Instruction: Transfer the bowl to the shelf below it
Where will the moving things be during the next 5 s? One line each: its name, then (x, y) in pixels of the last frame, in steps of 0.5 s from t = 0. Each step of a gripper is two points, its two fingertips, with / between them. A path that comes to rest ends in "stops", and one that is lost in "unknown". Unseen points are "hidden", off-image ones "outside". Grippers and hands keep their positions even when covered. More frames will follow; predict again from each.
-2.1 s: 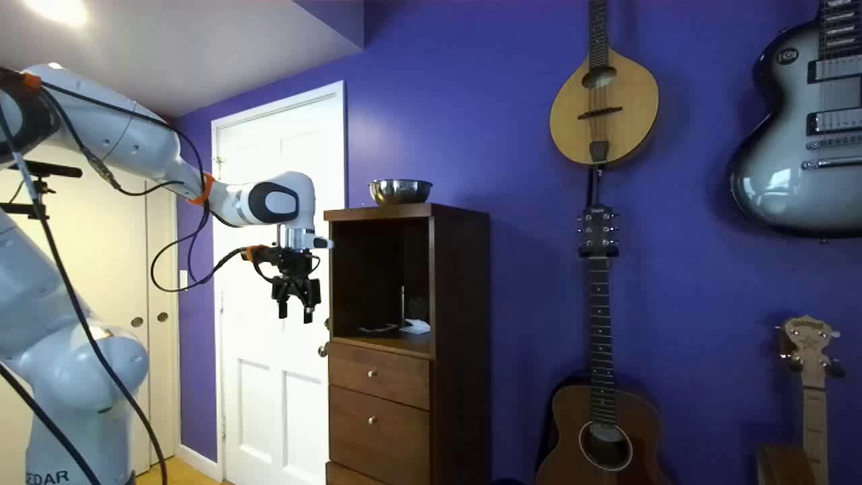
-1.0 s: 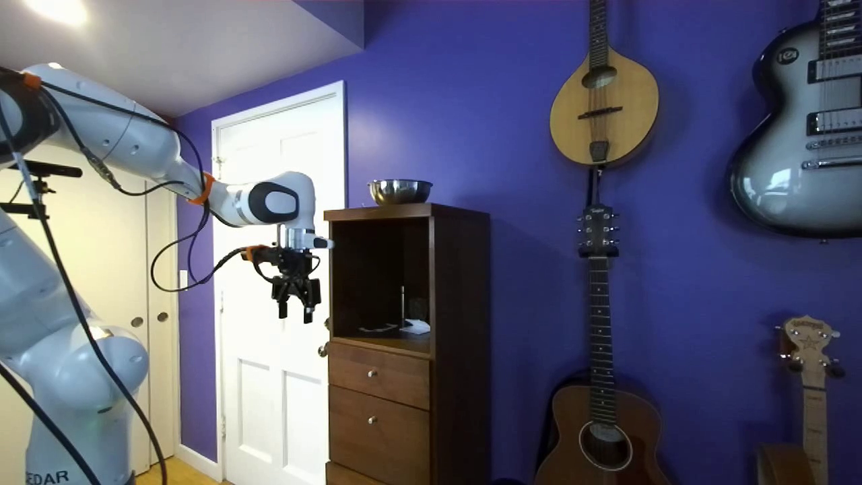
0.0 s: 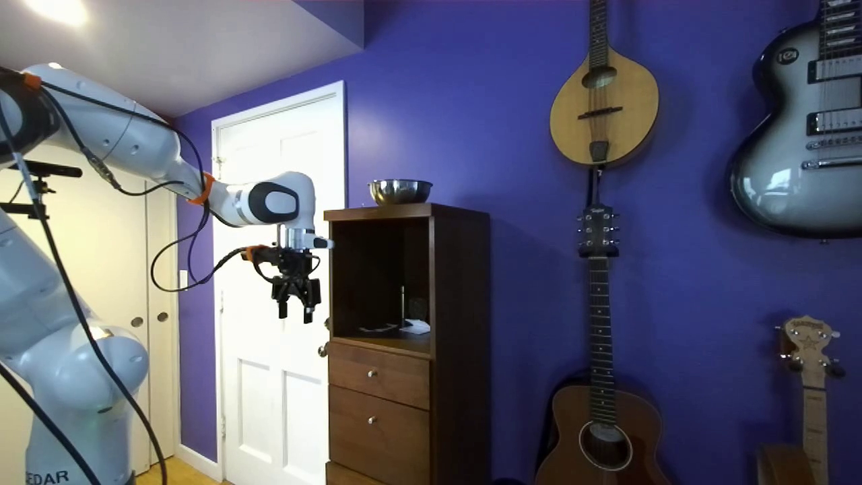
gripper: (307, 322)/(285, 318) (307, 322)/(285, 318) (307, 322)/(285, 318) (307, 322)/(285, 318) (307, 322)/(285, 318) (306, 321)/(285, 316) (308, 290)/(297, 285) (323, 229)/(321, 224) (342, 201)/(340, 194) (347, 190)/(353, 178) (370, 178)/(379, 163)

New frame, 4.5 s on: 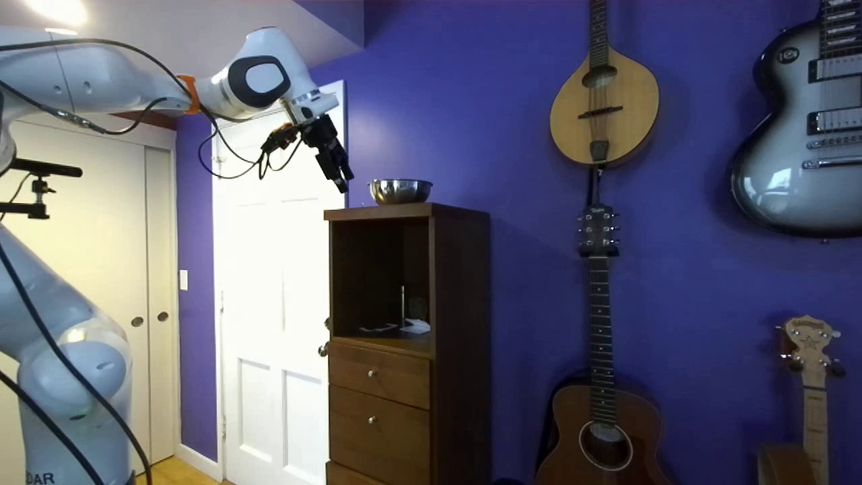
stainless steel bowl: (400, 191) (400, 191) (400, 191) (400, 191) (399, 191) (392, 188) (360, 195) (317, 207) (274, 219) (273, 250) (308, 282)
gripper: (345, 193)/(351, 181) (368, 177)/(378, 163) (381, 184)/(388, 170) (384, 192)/(391, 181) (384, 195)/(387, 191) (384, 193)/(384, 192) (359, 178)/(359, 177) (310, 182)/(310, 181) (286, 221)/(285, 220) (283, 255)/(283, 254) (312, 282)/(312, 282)

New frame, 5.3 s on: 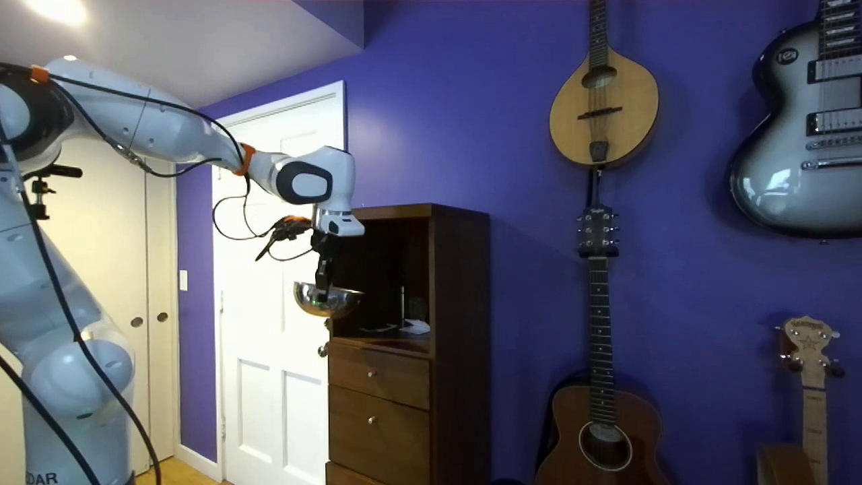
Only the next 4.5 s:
stainless steel bowl: (327, 299) (345, 305) (364, 311) (378, 315) (386, 314) (393, 317) stops
gripper: (323, 302)/(323, 301) (325, 318)/(326, 317) (353, 328)/(354, 327) (366, 323)/(367, 322) (379, 321)/(380, 320) (384, 326)/(385, 324) (386, 328)/(390, 319) (377, 318)/(383, 298) (319, 322)/(322, 302) unknown

